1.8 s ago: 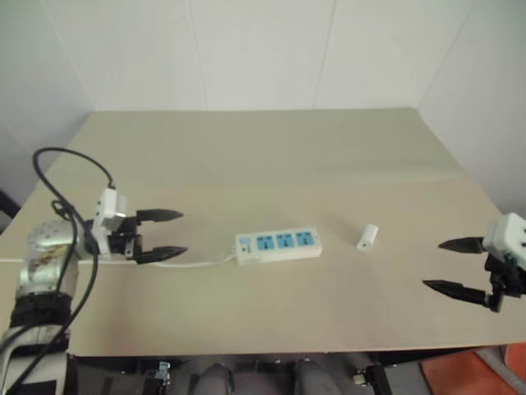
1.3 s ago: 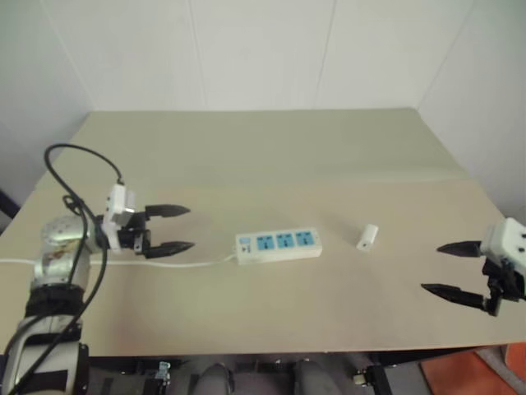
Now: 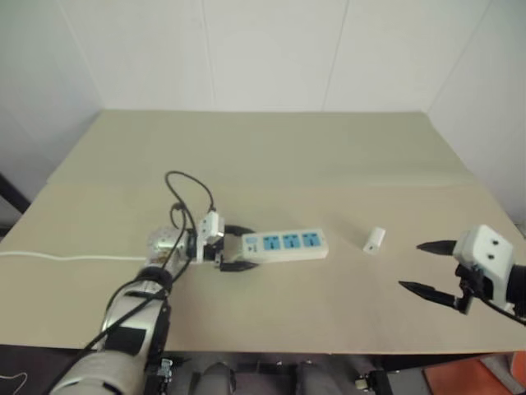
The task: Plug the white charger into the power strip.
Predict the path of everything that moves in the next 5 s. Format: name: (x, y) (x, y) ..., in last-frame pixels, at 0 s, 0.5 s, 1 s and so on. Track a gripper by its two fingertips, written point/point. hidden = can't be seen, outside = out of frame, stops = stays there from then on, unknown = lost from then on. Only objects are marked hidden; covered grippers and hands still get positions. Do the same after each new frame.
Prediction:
white charger: (374, 240) (374, 240) (373, 240) (371, 241) (369, 241) (368, 241) (368, 241) (368, 241) (347, 218) (307, 215) (284, 226)
white power strip with blue sockets: (285, 246) (286, 248) (286, 250) (285, 255) stops
right gripper: (416, 247)/(398, 281) (413, 244)/(395, 278) (403, 235)/(390, 269) (367, 230)/(381, 260) (350, 235)/(377, 257) (346, 243)/(375, 257) (348, 242)/(374, 253) (354, 244)/(372, 251) (334, 215)/(341, 226) (297, 204)/(294, 218) (276, 213)/(272, 226)

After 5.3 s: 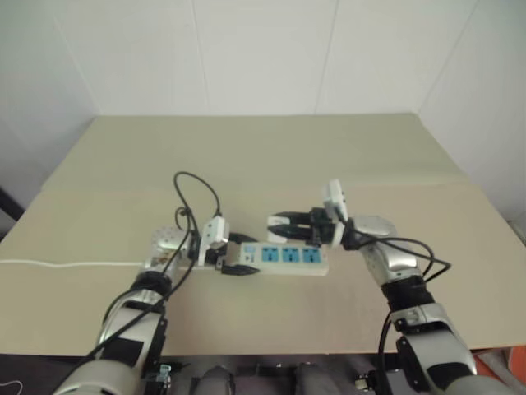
white charger: (278, 230) (274, 235) (272, 238) (270, 240) (270, 241) stops
left gripper: (259, 241)/(260, 270) (258, 241)/(260, 270) (258, 240)/(261, 270) (258, 240)/(261, 270) (259, 240)/(261, 270) (258, 241)/(261, 271) (258, 241)/(260, 271) (257, 241)/(260, 271) (258, 242)/(260, 271) (257, 243)/(258, 275) (232, 238)/(230, 275)
right gripper: (270, 216)/(267, 228) (267, 221)/(263, 233) (266, 224)/(261, 237) (264, 226)/(260, 239) (264, 228)/(260, 241) (263, 229)/(259, 242) (263, 231)/(259, 244) (263, 231)/(259, 244) (263, 231)/(259, 249) (266, 232)/(262, 263) (299, 229)/(295, 261)

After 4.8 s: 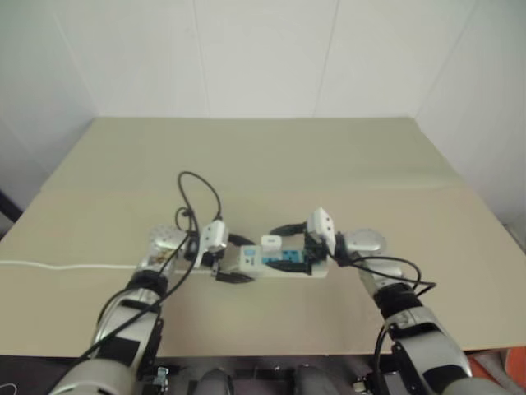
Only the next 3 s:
left gripper: (256, 244)/(255, 280) (196, 229)/(194, 267) (188, 235)/(187, 272) (192, 233)/(190, 269) (194, 232)/(192, 268) (197, 231)/(195, 267) (201, 229)/(198, 265)
right gripper: (269, 233)/(265, 263) (344, 222)/(341, 258) (379, 239)/(377, 277) (393, 251)/(390, 289) stops

